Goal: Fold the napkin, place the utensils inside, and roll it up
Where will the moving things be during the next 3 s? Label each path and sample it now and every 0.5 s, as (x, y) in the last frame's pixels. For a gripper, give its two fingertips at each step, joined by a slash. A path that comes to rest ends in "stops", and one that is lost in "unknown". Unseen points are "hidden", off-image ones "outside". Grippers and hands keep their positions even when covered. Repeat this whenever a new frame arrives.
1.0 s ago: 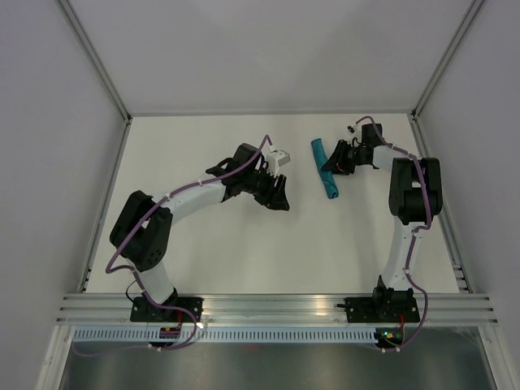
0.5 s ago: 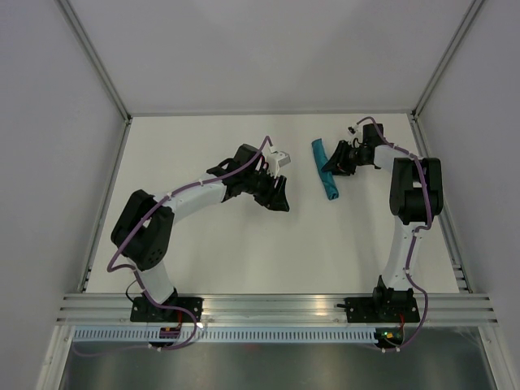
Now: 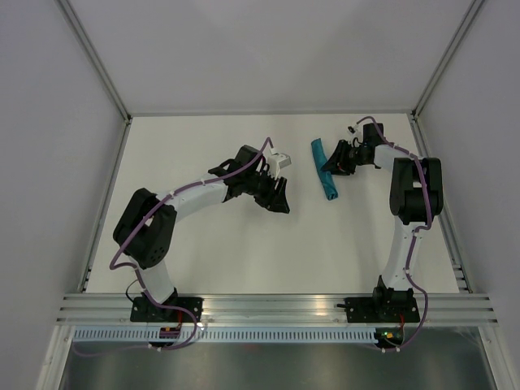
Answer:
robot's right gripper: (323, 169)/(327, 172) (325, 168)/(330, 170) (330, 169)/(334, 171) (331, 169)/(335, 171) (332, 168)/(335, 170) (332, 163)/(335, 164) (340, 147)/(345, 148)

